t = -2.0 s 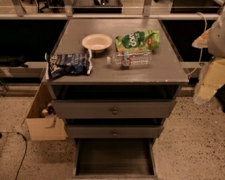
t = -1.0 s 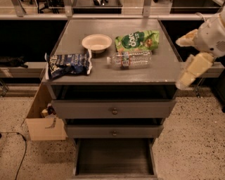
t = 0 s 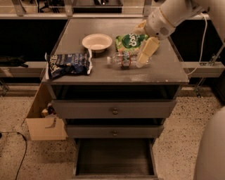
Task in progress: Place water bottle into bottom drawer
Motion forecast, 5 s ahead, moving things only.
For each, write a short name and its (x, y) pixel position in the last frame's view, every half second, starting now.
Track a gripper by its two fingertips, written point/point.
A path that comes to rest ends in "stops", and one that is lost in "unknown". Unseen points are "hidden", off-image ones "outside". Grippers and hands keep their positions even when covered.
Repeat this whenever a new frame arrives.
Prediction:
clear plastic water bottle: (131, 59) (131, 59) (131, 59) (131, 59) (131, 59) (131, 59) (131, 59) (131, 58) (130, 58) (131, 56) (140, 49)
robot gripper with yellow fingers: (139, 66)/(133, 32) (142, 69)/(136, 34) (143, 69)/(136, 34) (143, 67)/(136, 36) (143, 65)/(136, 36) (144, 66)/(138, 40) (141, 67)/(137, 46) (138, 63)/(136, 51) (138, 62)/(136, 52) (139, 61)/(137, 51) (147, 54)/(145, 43)

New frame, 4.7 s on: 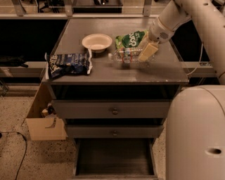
clear plastic water bottle: (133, 55) (143, 46) (155, 46) (168, 51) (181, 56) (182, 77) (183, 102) (180, 122) (172, 136) (165, 150) (156, 160)
robot gripper with yellow fingers: (140, 60)/(138, 49) (151, 51)/(149, 40) (164, 52)/(161, 40) (177, 58)/(174, 44) (189, 64)/(186, 49) (191, 85)/(187, 69) (192, 111)/(188, 94) (190, 132)/(185, 115) (181, 145)/(178, 130) (173, 158)/(170, 145) (164, 166)/(162, 155)

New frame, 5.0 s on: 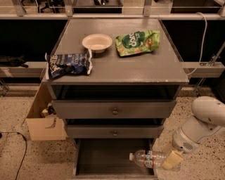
clear plastic water bottle: (156, 160) (152, 163) (147, 162) (143, 159) (139, 156) (136, 154) (136, 153) (134, 153) (130, 153) (126, 153) (123, 153)
robot gripper with yellow fingers: (164, 166)/(162, 155) (159, 169)/(157, 158) (154, 168)/(153, 157) (150, 165)/(148, 155) (145, 162)/(143, 152) (141, 160)/(141, 151) (139, 160)/(140, 150) (137, 161)/(139, 151) (132, 161)/(135, 152) (127, 160)/(130, 152) (124, 161)/(127, 153)

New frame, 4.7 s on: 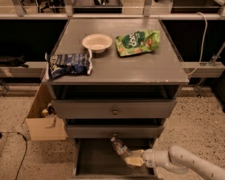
clear plastic water bottle: (124, 153) (123, 154) (121, 154) (120, 155) (118, 155) (114, 157) (112, 160) (113, 160) stops
robot gripper with yellow fingers: (126, 160)/(129, 152) (124, 161)/(127, 153) (122, 161)/(125, 154) (121, 162)/(123, 154) (118, 162)/(121, 155) (115, 164)/(118, 157) (113, 166)/(116, 158) (114, 166)/(117, 159) stops

